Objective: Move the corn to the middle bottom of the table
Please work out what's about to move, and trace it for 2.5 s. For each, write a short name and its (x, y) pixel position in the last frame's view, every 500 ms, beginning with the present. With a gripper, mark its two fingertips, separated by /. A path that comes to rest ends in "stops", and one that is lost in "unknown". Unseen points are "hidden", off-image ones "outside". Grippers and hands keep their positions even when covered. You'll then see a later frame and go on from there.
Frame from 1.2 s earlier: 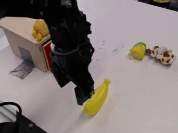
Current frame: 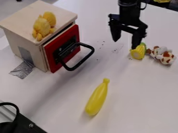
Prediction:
yellow and green toy corn: (139, 51) (137, 48) (135, 45) (118, 43) (72, 77) (47, 103)
black robot gripper: (115, 41)/(134, 49) (120, 43)/(137, 50) (125, 46)/(141, 52) (110, 46)/(126, 53) (65, 78)/(80, 87) (40, 102)/(55, 113)

